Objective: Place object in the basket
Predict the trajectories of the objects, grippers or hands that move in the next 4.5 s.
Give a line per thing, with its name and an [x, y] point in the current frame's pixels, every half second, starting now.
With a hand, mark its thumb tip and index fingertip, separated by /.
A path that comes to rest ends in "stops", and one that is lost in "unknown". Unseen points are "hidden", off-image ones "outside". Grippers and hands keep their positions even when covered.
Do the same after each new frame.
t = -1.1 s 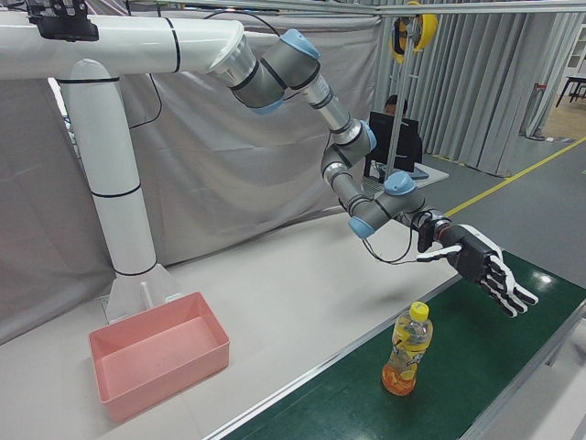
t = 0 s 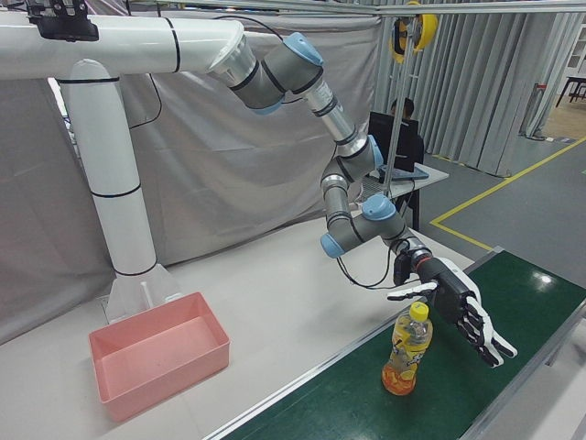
yellow-capped drink bottle: [407, 350] [406, 351] [405, 353] [381, 343] [333, 330] [233, 321] [184, 317] [185, 320] stops
five-fingered robot hand: [388, 296]/[516, 353] [382, 317]/[472, 359] [375, 338]/[428, 366] [355, 335]/[382, 352] [314, 323]/[321, 334] [224, 301]/[215, 326] [177, 285]/[158, 326] [171, 277]/[148, 333] [166, 268]/[139, 341] [163, 264]/[135, 345]

